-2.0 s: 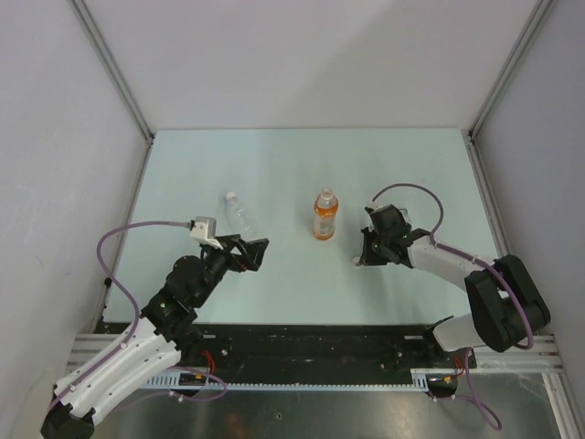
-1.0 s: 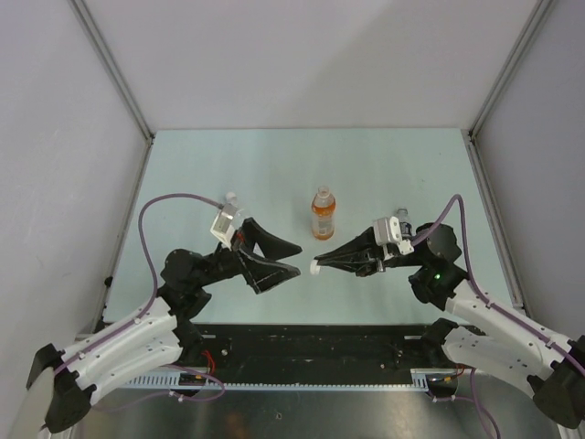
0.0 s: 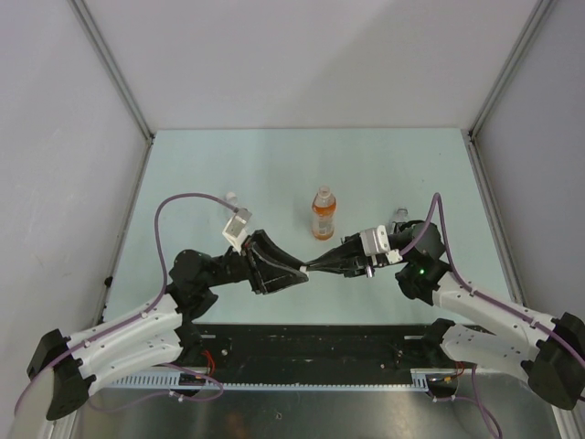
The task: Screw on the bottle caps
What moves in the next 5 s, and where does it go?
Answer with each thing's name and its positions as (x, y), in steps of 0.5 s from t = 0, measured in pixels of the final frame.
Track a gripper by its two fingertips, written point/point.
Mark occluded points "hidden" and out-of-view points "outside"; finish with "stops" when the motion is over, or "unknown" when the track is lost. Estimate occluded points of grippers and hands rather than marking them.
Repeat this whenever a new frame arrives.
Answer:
white bottle cap: (304, 269) (303, 267) (298, 244) hidden hidden hidden (297, 276) hidden hidden hidden hidden
robot's left gripper: (310, 269)/(308, 276) (309, 267)/(308, 273) (300, 244)/(305, 246) (291, 278)/(299, 279) (295, 275)/(304, 277) (285, 269)/(314, 277) (235, 240)/(266, 237) (229, 248)/(259, 244) (230, 248)/(259, 244) (230, 248)/(260, 245) (252, 243)/(282, 250)
robot's right gripper: (303, 264)/(303, 264) (304, 265)/(303, 254) (326, 234)/(341, 204) (368, 204)/(399, 201) (379, 210)/(412, 212) (376, 214)/(408, 214) (311, 273)/(336, 254) (288, 277)/(302, 264) (293, 279)/(303, 271) (294, 277)/(301, 272) (315, 234)/(324, 230)

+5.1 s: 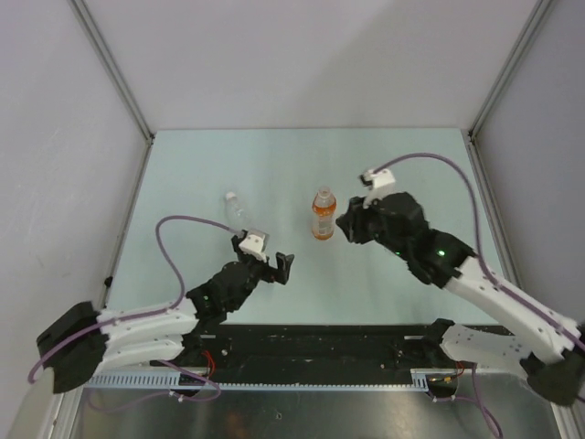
white bottle cap: hidden (360, 221) (362, 223) (363, 225) (366, 227) (370, 229) (360, 243) (345, 262) (340, 271) (340, 271) (335, 272)
orange-labelled bottle: (324, 215) (324, 214) (326, 213) (327, 212) (325, 213) (323, 224) (319, 256) (314, 288) (313, 291) (311, 293) (309, 288)
robot's left gripper: (264, 243)/(292, 254) (306, 227)/(332, 240) (314, 223)/(341, 235) (315, 221)/(341, 228) (323, 217)/(340, 221) (318, 221)/(328, 228) (306, 278)/(310, 289) (305, 290)/(307, 301) (304, 293)/(306, 305) (303, 295)/(304, 307) (302, 288)/(303, 300)
robot's right gripper: (338, 220)/(347, 217) (358, 223)/(366, 220) (361, 223)/(369, 220) (361, 227)/(368, 223) (364, 229)/(372, 225) (367, 230)/(375, 227) (354, 248)/(360, 242) (346, 264)/(349, 257) (341, 271)/(345, 263) (339, 272)/(342, 265) (335, 273)/(339, 265)

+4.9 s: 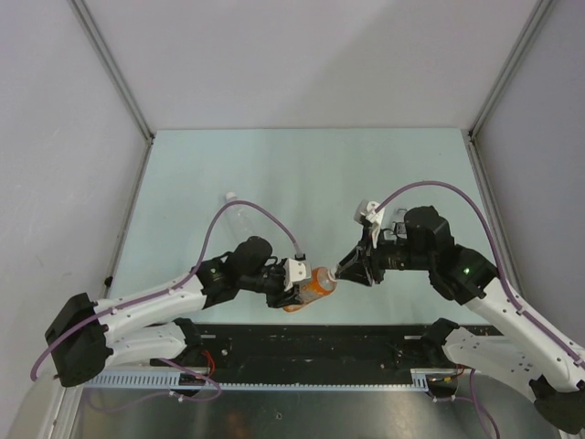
white bottle cap: (335, 273) (334, 274) (331, 272) (327, 258) (327, 241) (331, 229) (325, 237) (316, 254) (315, 267) (316, 270) (317, 261)
orange-labelled bottle: (310, 288) (308, 291) (306, 290) (304, 276) (304, 259) (310, 251) (308, 254) (305, 263) (305, 275) (306, 278) (305, 272)
robot's left gripper: (303, 289)/(303, 301) (301, 290)/(302, 303) (303, 294)/(303, 306) (295, 274)/(298, 286) (292, 262)/(297, 273) (304, 252)/(309, 262) (309, 246)/(314, 257) (301, 261)/(303, 274) (304, 273)/(305, 285) stops
robot's right gripper: (336, 273)/(339, 265) (329, 278)/(332, 268) (327, 280)/(329, 269) (325, 260)/(331, 253) (324, 243)/(331, 239) (321, 247)/(335, 238) (330, 258)/(352, 233) (335, 281)/(341, 246) (319, 281)/(317, 253) (315, 281)/(312, 262) (313, 277)/(312, 264)

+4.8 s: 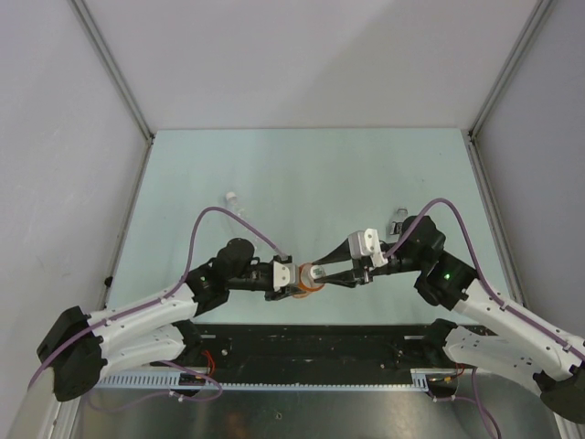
white bottle cap: (317, 273) (316, 244) hidden hidden (327, 204) (319, 239) (313, 271) (313, 274) (313, 274) (311, 265) (309, 220)
orange-labelled bottle: (306, 279) (303, 260) (309, 239) (311, 237) (313, 235) (311, 261) (307, 287) (306, 288) (306, 289) (305, 280) (297, 246)
robot's left gripper: (305, 277)/(306, 290) (299, 265)/(302, 277) (300, 244)/(307, 253) (302, 242)/(309, 250) (308, 239)/(316, 247) (308, 261)/(310, 272) (309, 287)/(306, 299) (308, 290)/(305, 302) (309, 289)/(306, 301) (308, 282)/(306, 294) (295, 245)/(300, 255)
robot's right gripper: (314, 279)/(312, 265) (310, 256)/(312, 245) (323, 209)/(332, 208) (327, 204)/(337, 205) (312, 212)/(339, 205) (327, 271)/(335, 233) (325, 297)/(320, 258) (315, 290)/(310, 261) (312, 287)/(308, 265) (308, 278)/(307, 264) (302, 222)/(308, 213)

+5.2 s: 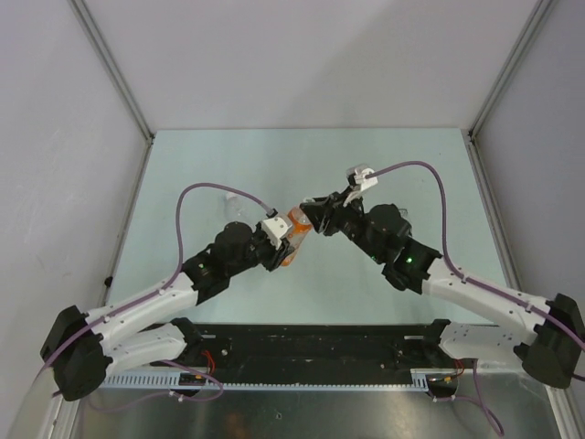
white bottle cap: (308, 202) (306, 196) (305, 202) (307, 236) (312, 270) (314, 274) (314, 274) (312, 246) (311, 213) hidden (314, 191)
orange-labelled bottle: (294, 233) (294, 227) (294, 232) (299, 258) (303, 283) (303, 286) (303, 286) (299, 265) (294, 237) (296, 231) (301, 226)
robot's left gripper: (287, 239)/(294, 247) (284, 234)/(292, 241) (290, 236)/(298, 244) (298, 258)/(302, 269) (303, 283)/(303, 295) (304, 285)/(303, 297) (304, 284)/(303, 296) (297, 263)/(300, 274) (283, 243)/(291, 250) (284, 238)/(292, 244) (294, 232)/(302, 238)
robot's right gripper: (302, 205)/(311, 201) (302, 195)/(312, 194) (296, 215)/(322, 199) (322, 270)/(332, 230) (319, 292)/(316, 255) (313, 286)/(310, 263) (311, 279)/(310, 267) (306, 251)/(309, 240) (308, 206)/(316, 205) (319, 198)/(326, 202) (310, 215)/(333, 195)

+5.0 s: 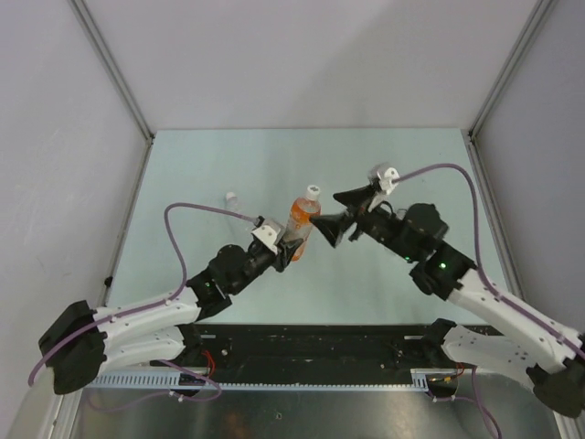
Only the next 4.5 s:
white bottle cap: (314, 191) (332, 245) (334, 272) (334, 276) (334, 275) (334, 273) hidden hidden (316, 206) (340, 232)
orange-labelled bottle: (301, 226) (315, 268) (316, 286) (316, 288) (316, 287) (313, 276) (305, 245) (303, 237) (305, 243) (316, 261)
robot's left gripper: (294, 232)/(302, 239) (313, 275)/(315, 285) (314, 285)/(314, 297) (314, 286)/(313, 298) (314, 287)/(313, 299) (310, 273)/(311, 284) (293, 244)/(300, 250) (301, 240)/(309, 245) (296, 255)/(307, 259) (276, 229)/(303, 236)
robot's right gripper: (311, 216)/(333, 196) (331, 279)/(333, 241) (330, 290)/(327, 265) (331, 298)/(325, 269) (329, 290)/(325, 266) (321, 262)/(322, 250) (318, 203)/(327, 205) (320, 195)/(348, 203) (377, 191)/(407, 203) (386, 205)/(419, 217)

